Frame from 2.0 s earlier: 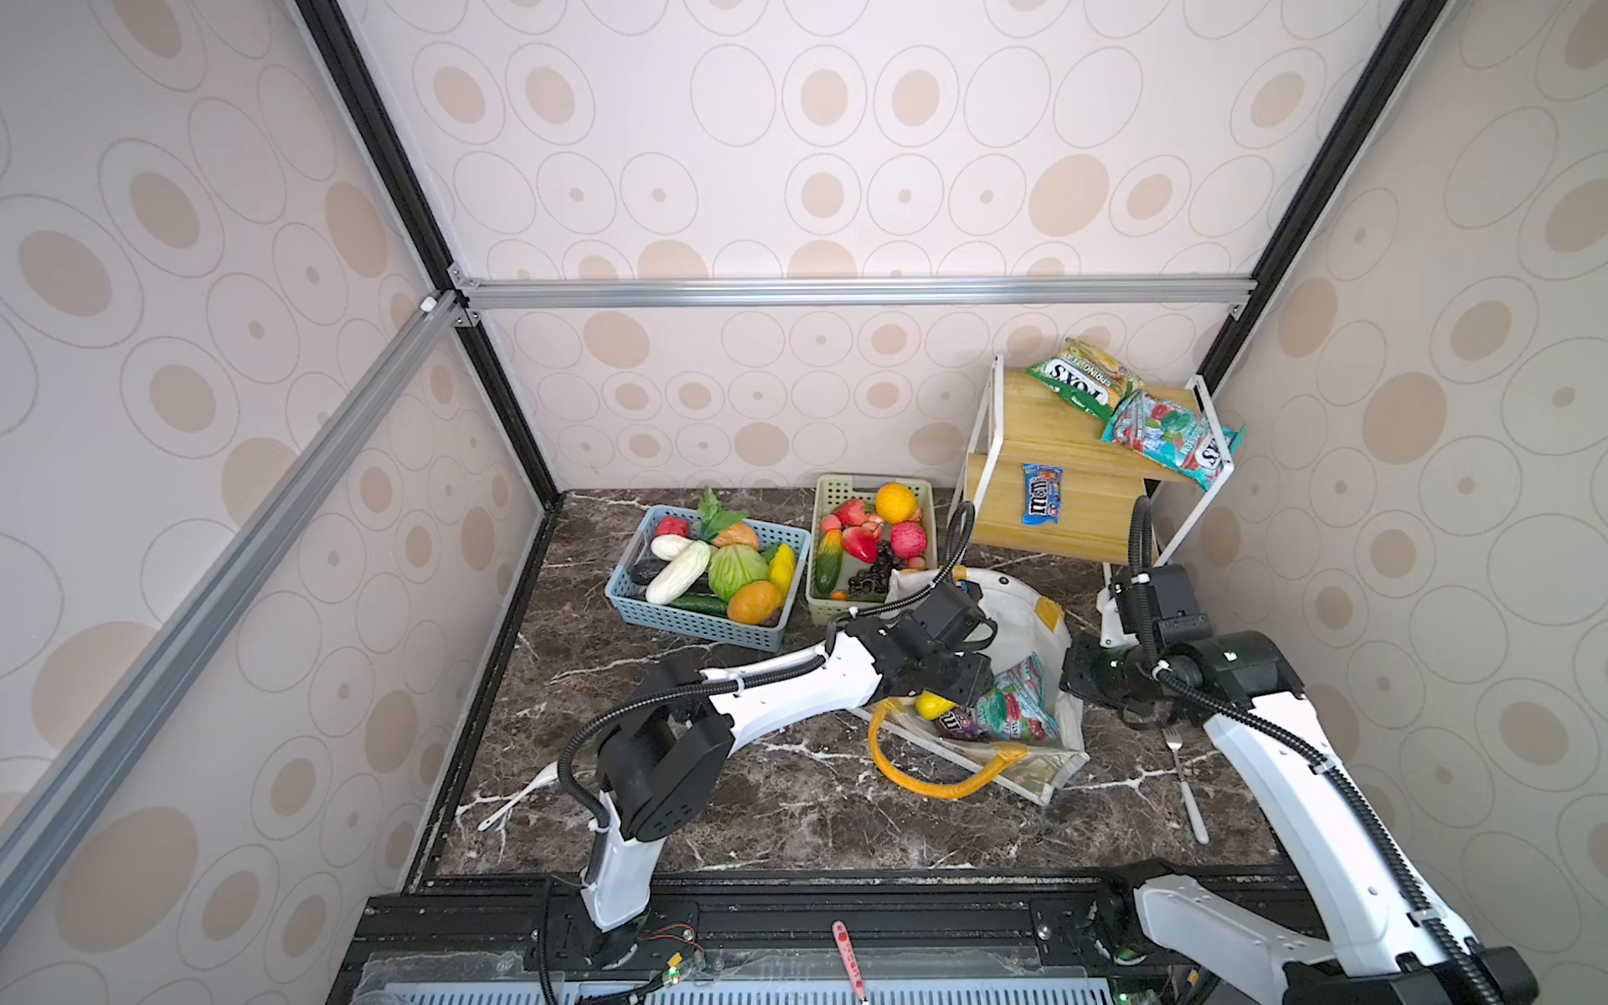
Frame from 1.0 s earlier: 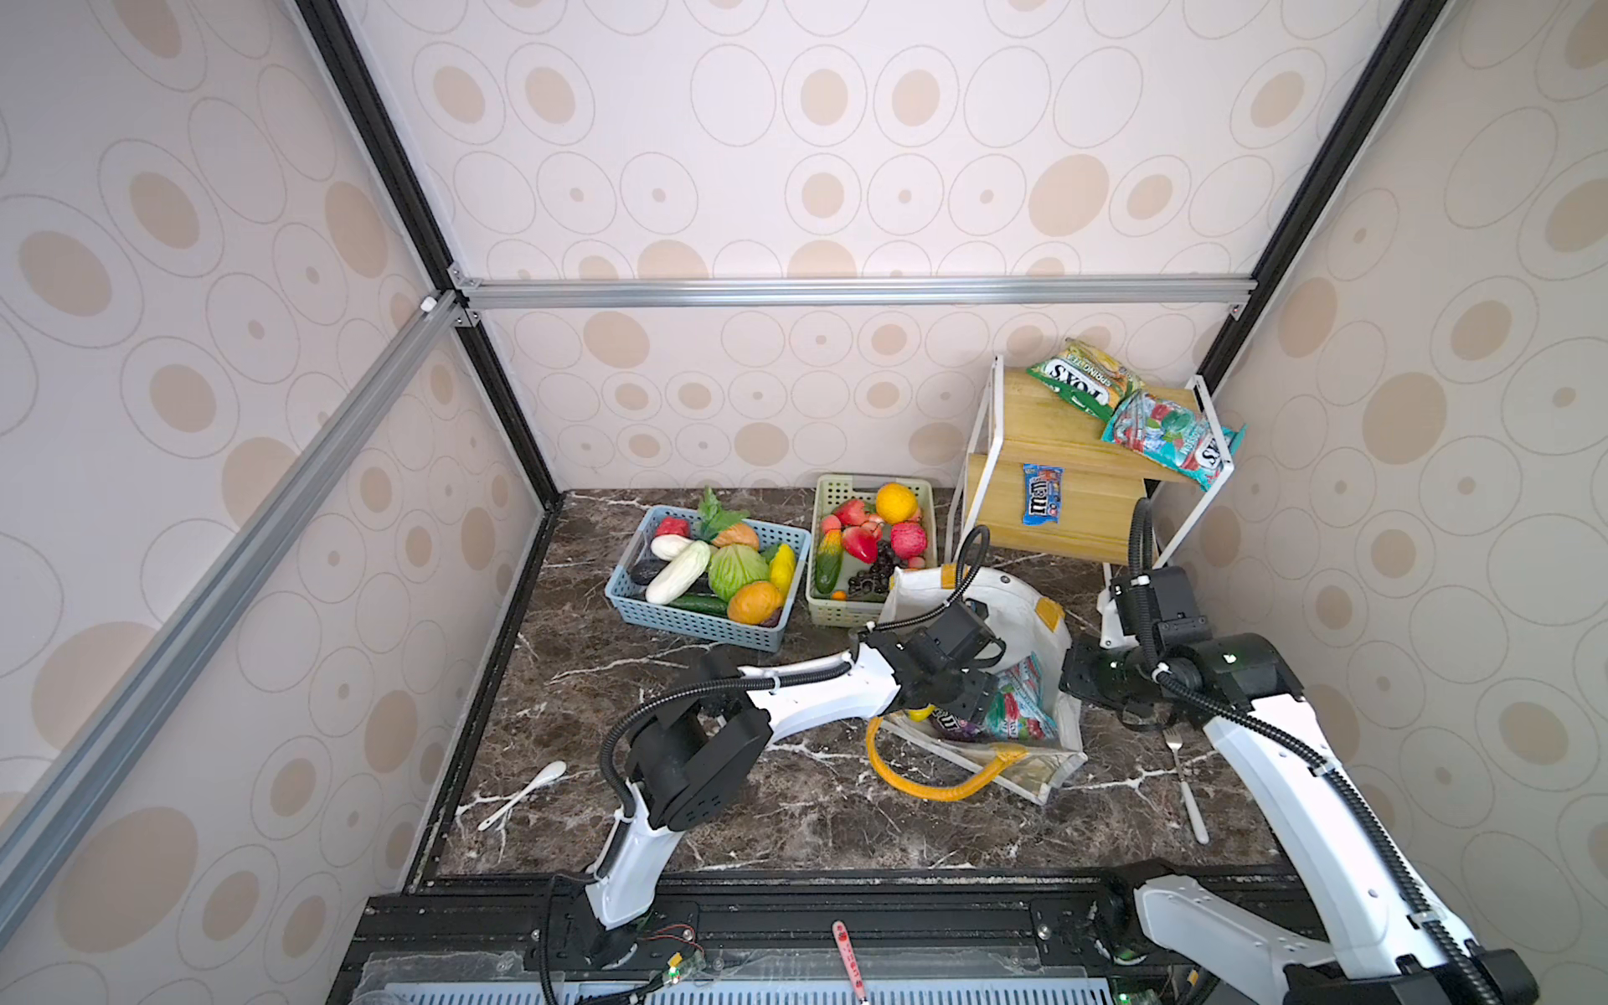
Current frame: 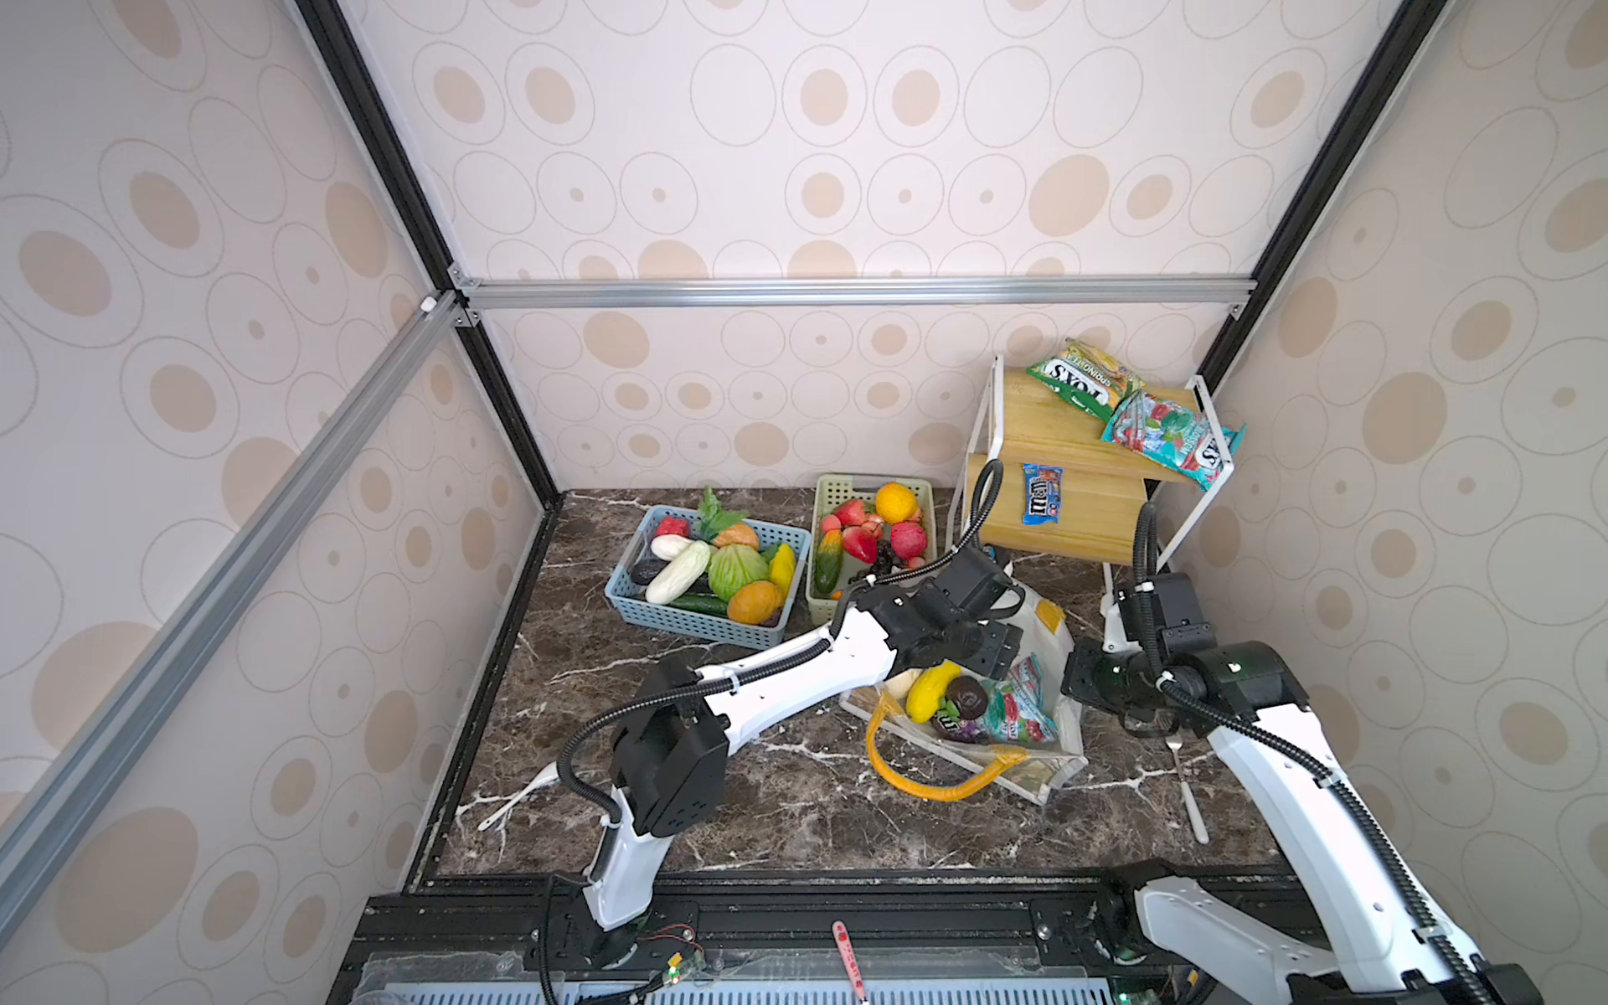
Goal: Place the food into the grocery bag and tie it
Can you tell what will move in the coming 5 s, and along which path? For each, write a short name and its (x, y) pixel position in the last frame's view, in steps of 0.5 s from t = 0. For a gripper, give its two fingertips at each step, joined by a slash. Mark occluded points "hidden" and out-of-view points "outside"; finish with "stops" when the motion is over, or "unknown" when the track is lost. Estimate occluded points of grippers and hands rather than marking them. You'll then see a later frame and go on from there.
robot's left gripper: (968, 630)/(1017, 646) (945, 568)/(995, 580) (862, 516)/(912, 519) (786, 529)/(834, 526) (727, 543)/(776, 537) (703, 565)/(751, 554) (707, 574)/(751, 558) (710, 582)/(753, 564) (715, 579)/(755, 558) (724, 574)/(750, 560) (729, 571)/(747, 561)

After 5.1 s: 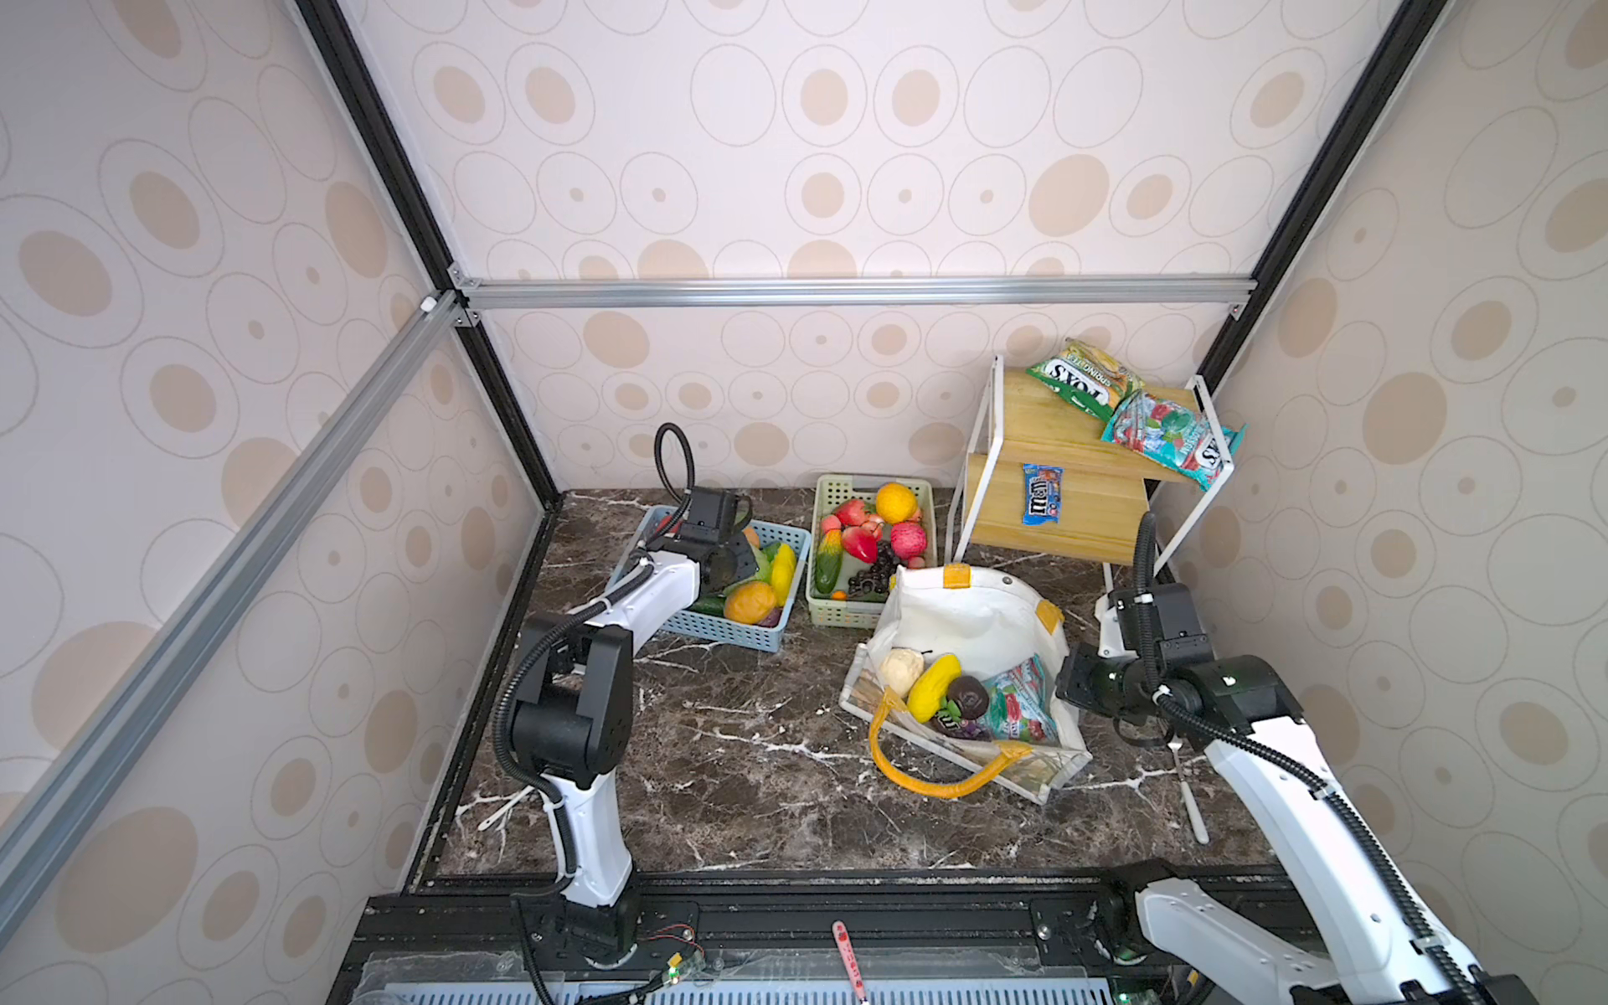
green cabbage: (739, 570) (746, 560) (756, 523) (772, 503) (801, 499) (854, 532) (910, 573) (963, 613) (969, 647) (966, 663) (958, 660)
robot's left gripper: (730, 570)/(747, 560) (735, 560)/(749, 552) (739, 518)/(752, 511) (750, 495)/(761, 488) (783, 502)/(792, 497) (841, 520)/(850, 516) (913, 557)/(922, 555) (948, 602)/(957, 603) (956, 640)/(965, 642) (958, 652)/(967, 655) (948, 645)/(974, 654)

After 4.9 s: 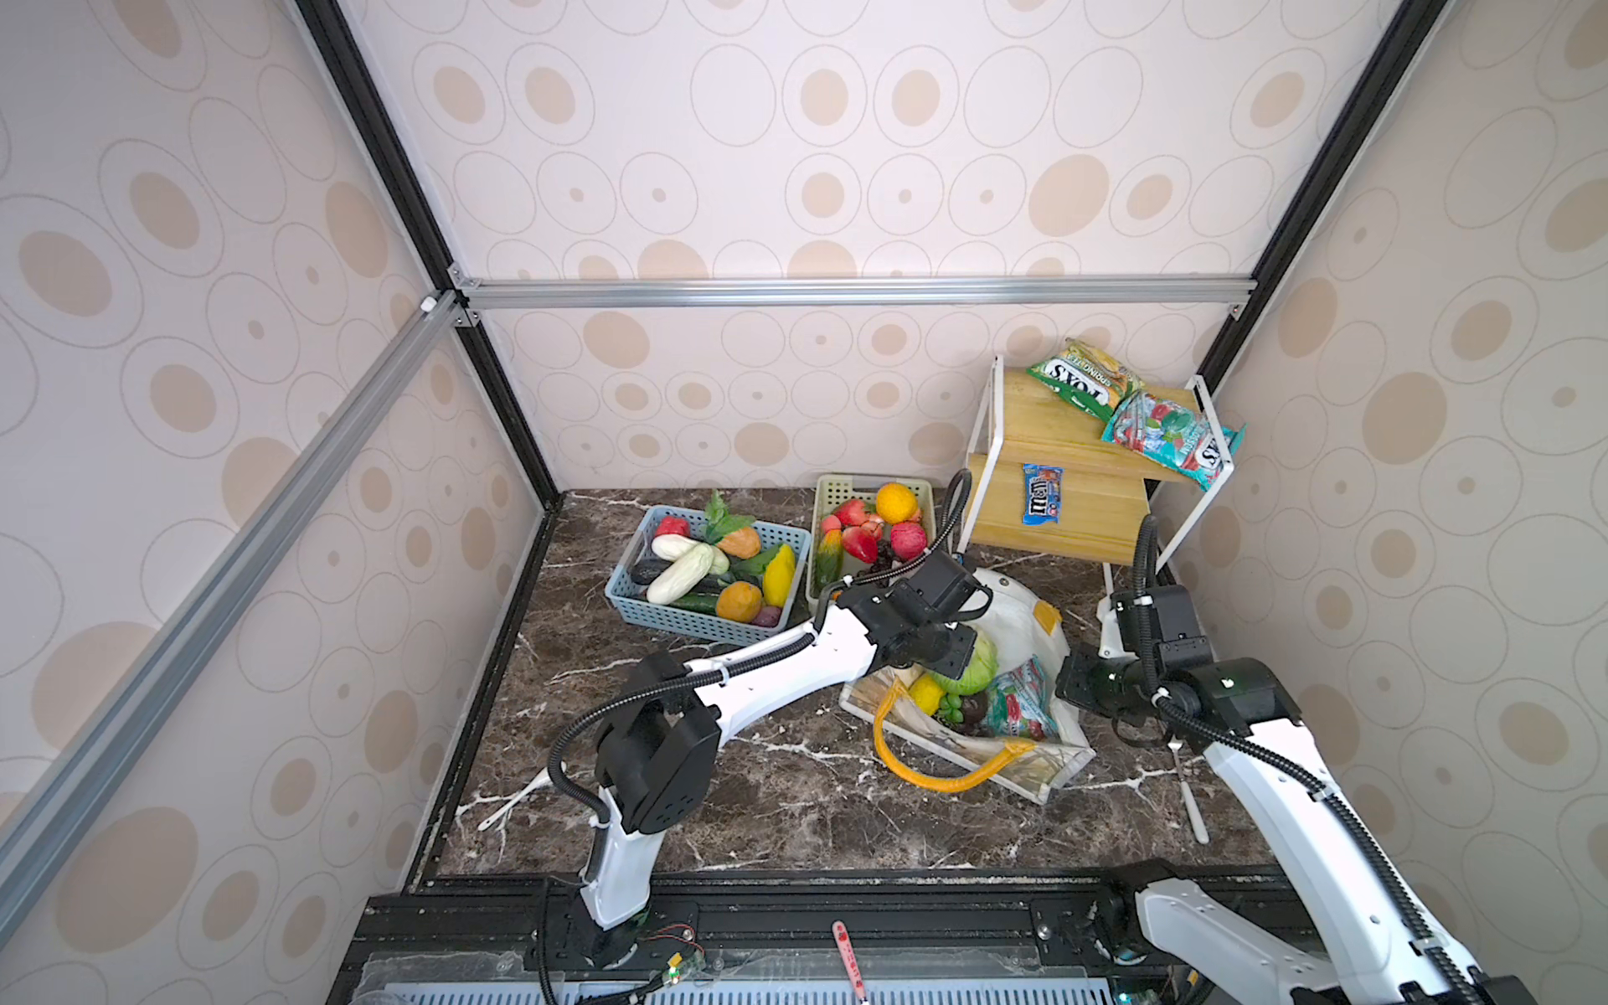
orange mango: (739, 603) (739, 603) (739, 603) hidden (739, 603) (739, 603) (739, 603) (739, 603) (739, 603) (741, 593) (747, 570)
robot's left gripper: (951, 647)/(971, 654) (944, 634)/(985, 648) (950, 588)/(997, 601) (841, 509)/(888, 511) (758, 534)/(805, 533) (719, 569)/(766, 567) (720, 586)/(766, 582) (720, 606)/(764, 603) (720, 606)/(761, 602) (727, 598)/(756, 596) (735, 577)/(760, 573)

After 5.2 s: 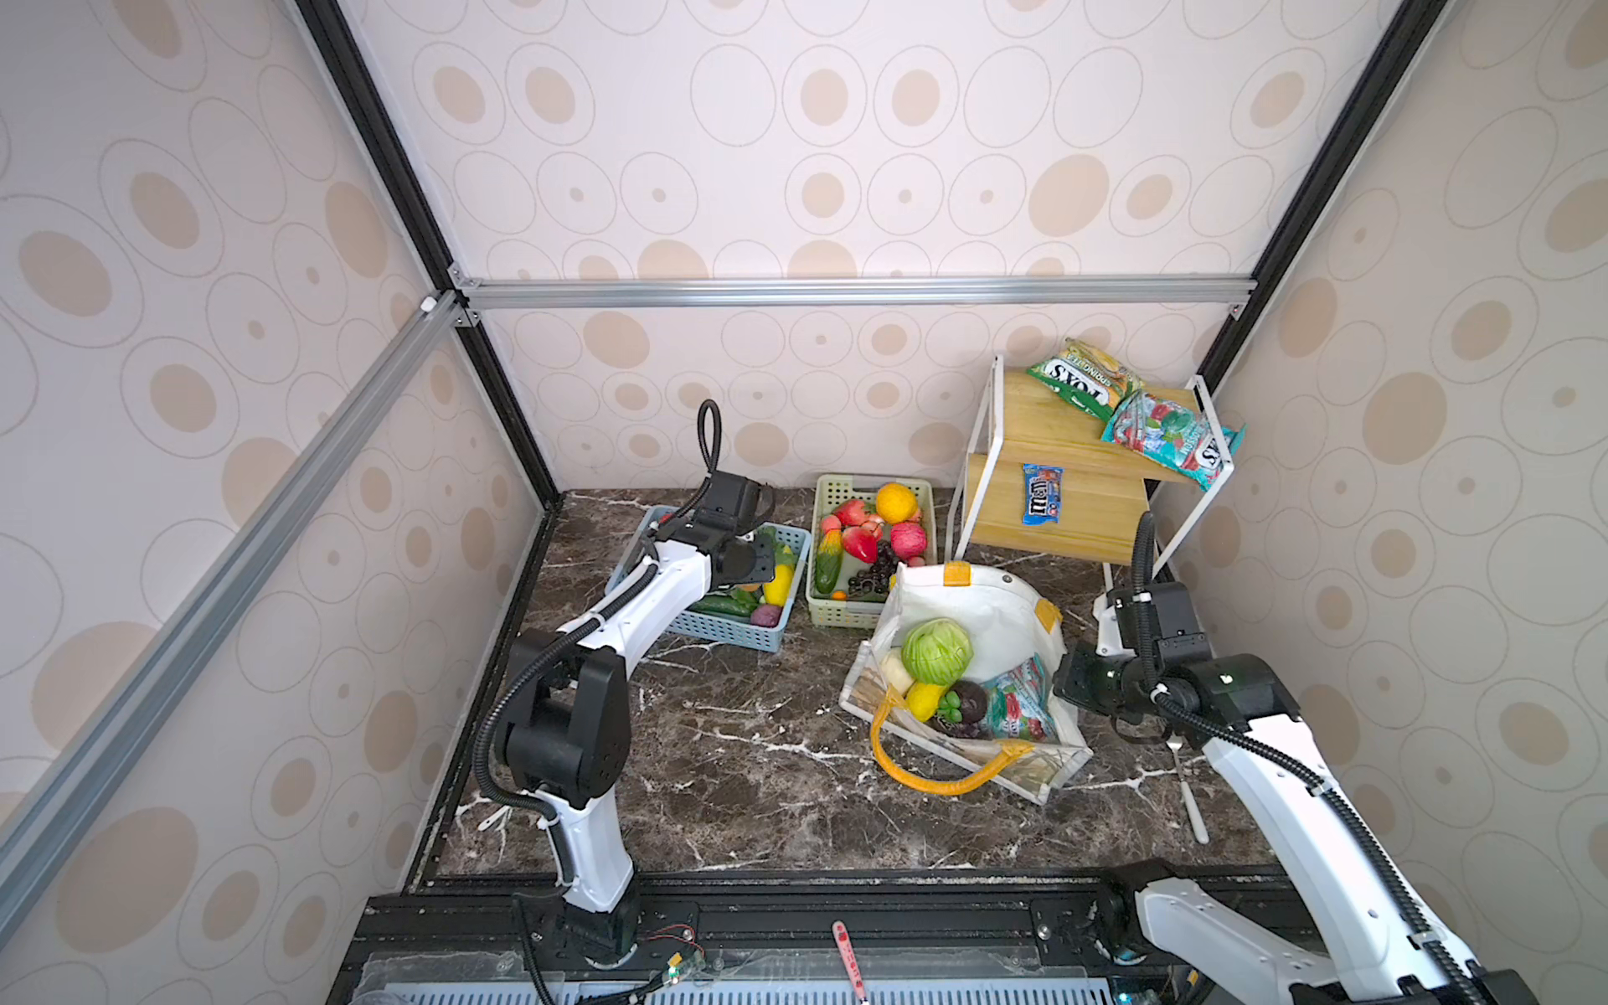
orange mango: (749, 560) (792, 546) (839, 538) (903, 571) (949, 592) (972, 617) (990, 644) (1004, 669) (1000, 685) (996, 701) (992, 714)
robot's left gripper: (741, 566)/(766, 562) (770, 543)/(794, 537) (838, 542)/(860, 538) (906, 577)/(929, 577) (946, 591)/(970, 593) (989, 616)/(1015, 621) (1004, 650)/(1031, 659) (1004, 672)/(1031, 681) (996, 682)/(1027, 694) (987, 682)/(1026, 698) (982, 675)/(1027, 693)

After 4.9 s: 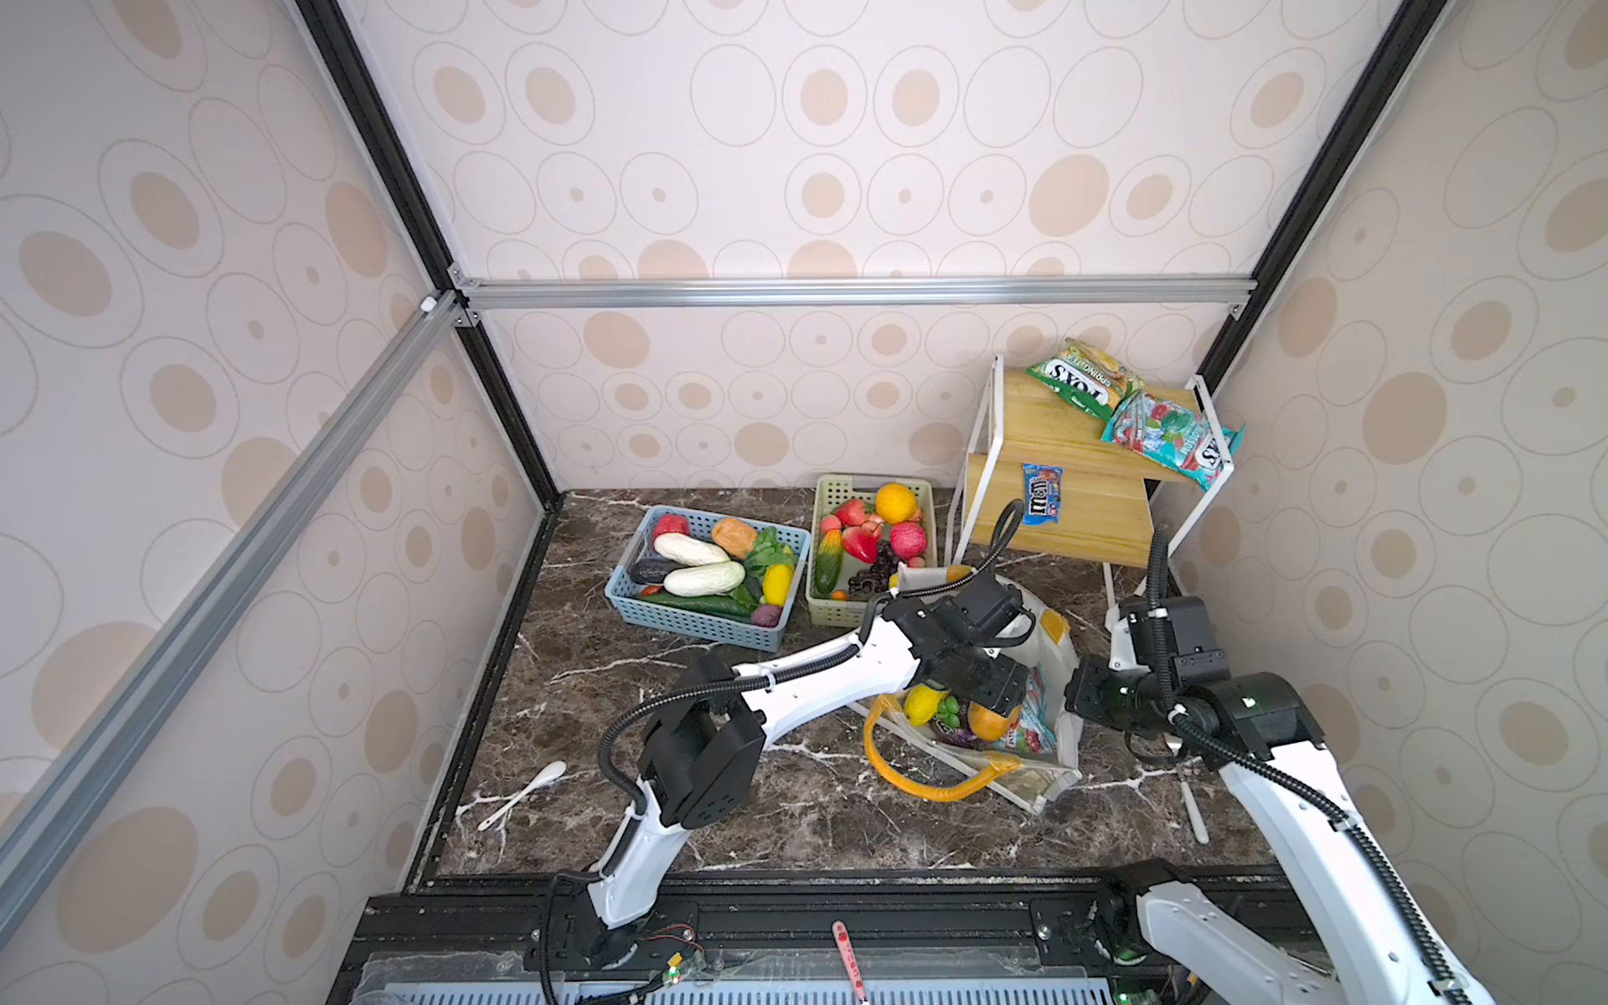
robot's left gripper: (982, 678)/(1026, 696) (987, 644)/(1037, 663) (948, 574)/(1000, 588) (787, 515)/(837, 515) (712, 516)/(758, 506) (705, 529)/(747, 517) (706, 540)/(747, 528) (712, 536)/(750, 523) (719, 534)/(750, 523) (722, 532)/(748, 523) (715, 519)/(739, 510)

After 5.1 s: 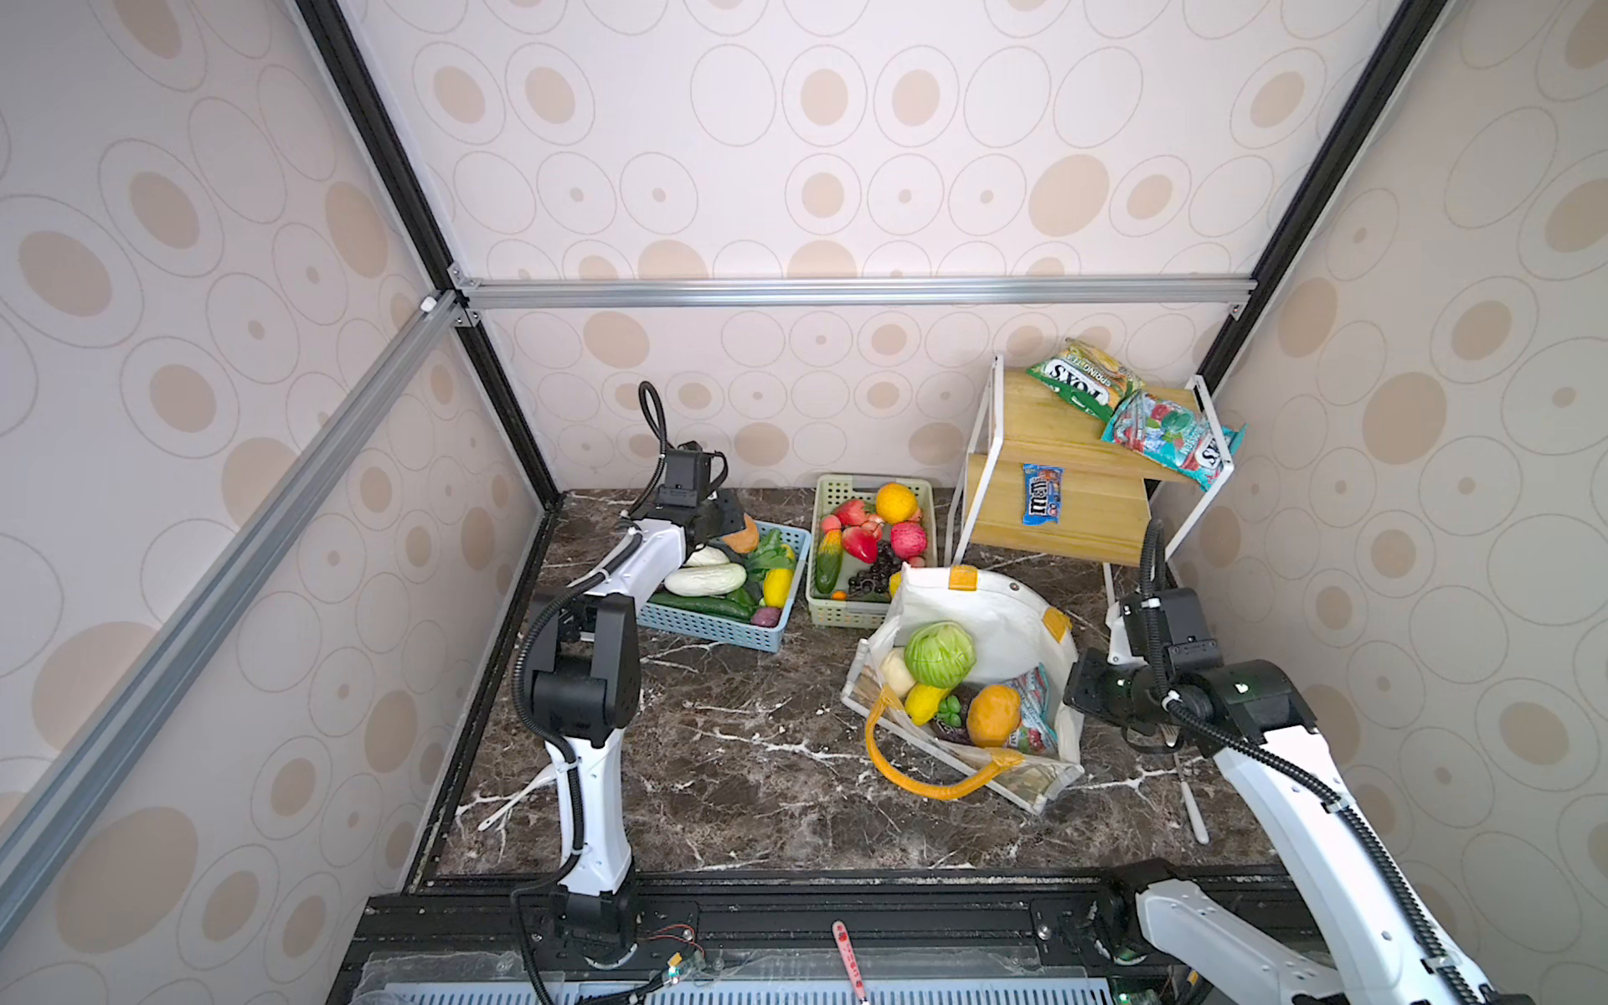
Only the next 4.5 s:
tan potato: (736, 533) (736, 545) (756, 534) (775, 522) (836, 542) (908, 569) (961, 601) (1000, 636) (1007, 669) (999, 675)
robot's left gripper: (714, 517)/(738, 508) (712, 527)/(736, 519) (714, 507)/(737, 497) (740, 505)/(761, 494) (814, 516)/(836, 509) (885, 535)/(909, 531) (953, 583)/(979, 584) (987, 600)/(1015, 606) (998, 630)/(1026, 640) (994, 641)/(1032, 658)

